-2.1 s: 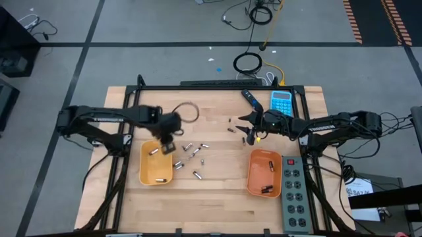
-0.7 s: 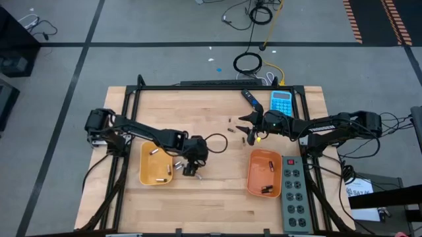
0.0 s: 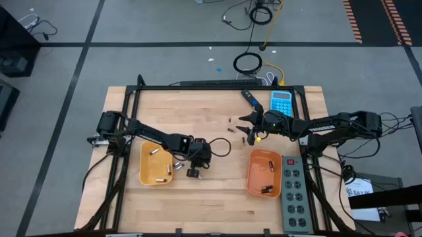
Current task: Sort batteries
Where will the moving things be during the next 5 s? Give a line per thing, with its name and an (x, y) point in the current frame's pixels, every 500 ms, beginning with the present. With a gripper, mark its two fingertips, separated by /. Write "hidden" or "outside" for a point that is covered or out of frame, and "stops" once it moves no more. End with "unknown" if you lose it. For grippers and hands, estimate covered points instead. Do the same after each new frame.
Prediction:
silver battery: (197, 175) (197, 175) (197, 175) hidden hidden hidden hidden hidden (155, 161) (150, 165) (150, 165)
robot's left gripper: (205, 162)/(204, 163) (177, 153)/(178, 155) (174, 149)/(177, 158) (199, 167)/(197, 177) (199, 172)/(198, 178) (197, 169)/(197, 171) (171, 158)/(171, 159) (171, 150)/(174, 158) (185, 140)/(187, 148) (182, 143)/(183, 151) (184, 144)/(184, 149)

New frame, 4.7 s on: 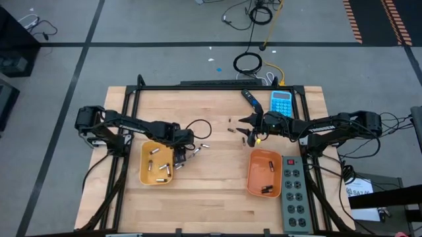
silver battery: hidden hidden (188, 147) hidden hidden hidden hidden hidden hidden (156, 156) (156, 156)
robot's left gripper: (183, 143)/(184, 151) (184, 146)/(184, 146) (172, 153)/(172, 153) (171, 150)/(175, 158) (189, 144)/(191, 151) (189, 146)/(190, 150) (188, 149)/(188, 150) (162, 159)/(162, 160) (177, 141)/(180, 150) (201, 137)/(202, 146) (200, 135)/(202, 143)
robot's right gripper: (236, 128)/(238, 121) (236, 128)/(238, 121) (236, 128)/(239, 121) (236, 128)/(239, 121) (236, 128)/(239, 121) (236, 128)/(239, 121) (236, 129)/(239, 121) (237, 129)/(239, 122) (236, 127)/(239, 119) (228, 118)/(230, 112) (227, 121)/(230, 115)

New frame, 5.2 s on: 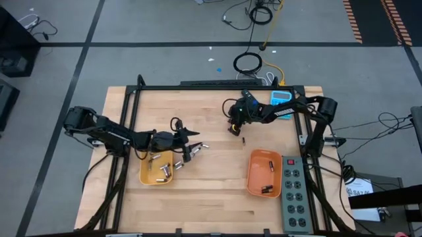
black battery: (229, 121) hidden hidden hidden (258, 161) stops
black battery: (231, 130) (231, 130) (231, 130) (231, 130) (231, 130) (231, 130) hidden hidden hidden hidden (252, 182)
robot's left gripper: (200, 134)/(202, 142) (199, 133)/(202, 141) (199, 127)/(202, 135) (201, 128)/(204, 136) (203, 126)/(205, 134) (202, 127)/(204, 135) (201, 128)/(203, 136) (199, 125)/(202, 132) (206, 132)/(206, 140) (211, 124)/(212, 133) (215, 122)/(216, 131)
robot's right gripper: (228, 121)/(230, 118) (229, 125)/(229, 124) (250, 155)/(250, 154) (257, 163)/(259, 158) (241, 140)/(243, 134) (231, 128)/(233, 123) (232, 132)/(232, 129) (225, 129)/(225, 129) (243, 152)/(243, 152) (262, 164)/(263, 160) (249, 141)/(252, 137)

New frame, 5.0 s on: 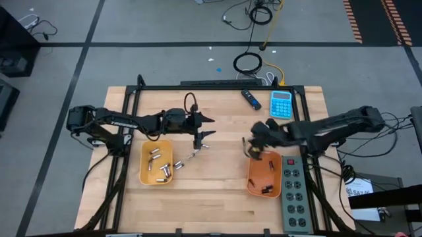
black battery: (243, 141) hidden hidden hidden hidden hidden hidden hidden (266, 180) stops
robot's left gripper: (215, 122)/(216, 131) (219, 120)/(220, 130) (218, 125)/(218, 135) (218, 125)/(218, 135) (218, 125)/(218, 135) (216, 127)/(216, 136) (212, 134)/(211, 143) (211, 138)/(210, 147) (209, 139)/(208, 149) stops
robot's right gripper: (249, 141)/(252, 137) (243, 137)/(247, 134) (243, 140)/(246, 137) (242, 143)/(246, 140) (243, 143)/(244, 143) (234, 143)/(234, 143) (259, 169)/(259, 169) (274, 179)/(275, 178) (264, 172)/(267, 167) (242, 135)/(244, 130) (239, 135)/(241, 130)

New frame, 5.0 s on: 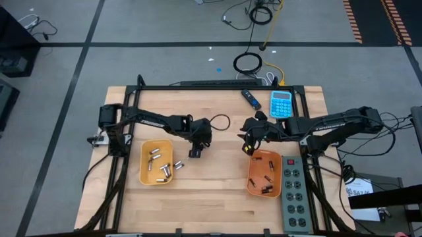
robot's left gripper: (206, 141)/(205, 148) (205, 146)/(204, 147) (192, 145)/(192, 145) (162, 152)/(163, 155) (178, 155)/(178, 160) (196, 146)/(198, 153) (195, 146)/(197, 154) (197, 152)/(197, 153) (160, 157)/(160, 157) (169, 150)/(171, 158) (193, 147)/(196, 155)
robot's right gripper: (239, 135)/(241, 130) (236, 138)/(238, 134) (237, 133)/(239, 128) (239, 137)/(240, 132) (238, 139)/(239, 134) (237, 141)/(238, 136) (237, 141)/(238, 136) (237, 141)/(238, 136) (242, 143)/(243, 138) stops

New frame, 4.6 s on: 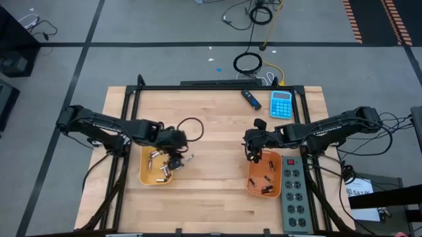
silver battery: (190, 157) hidden hidden hidden hidden (153, 154) (153, 154) (152, 153) (152, 153) hidden hidden
silver battery: (179, 167) (179, 167) (179, 167) hidden (179, 167) hidden hidden hidden hidden hidden (154, 170)
robot's left gripper: (181, 149)/(183, 157) (192, 149)/(195, 157) (190, 151)/(192, 159) (190, 160)/(190, 160) (162, 156)/(162, 157) (180, 153)/(181, 163) (184, 160)/(185, 170) (180, 166)/(180, 167) (173, 161)/(173, 162) (153, 154)/(153, 161) (177, 152)/(179, 163)

